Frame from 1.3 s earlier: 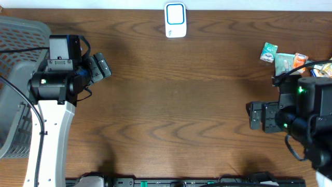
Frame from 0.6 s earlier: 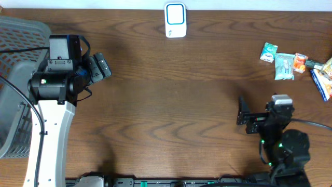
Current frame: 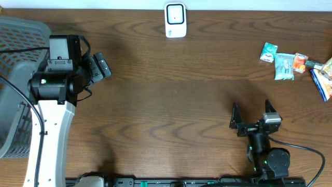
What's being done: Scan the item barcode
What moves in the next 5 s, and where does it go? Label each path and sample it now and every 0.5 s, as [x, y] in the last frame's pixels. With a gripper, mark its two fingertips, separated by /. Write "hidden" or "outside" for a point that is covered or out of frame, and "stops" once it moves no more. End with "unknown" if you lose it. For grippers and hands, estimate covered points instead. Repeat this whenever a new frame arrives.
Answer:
left gripper: [68, 81]/[100, 69] [68, 81]/[100, 69] [68, 81]/[100, 69] [68, 81]/[100, 69] [71, 90]/[102, 80] [74, 102]/[106, 95] [77, 108]/[109, 104] [82, 105]/[110, 102] [84, 105]/[113, 104] stops

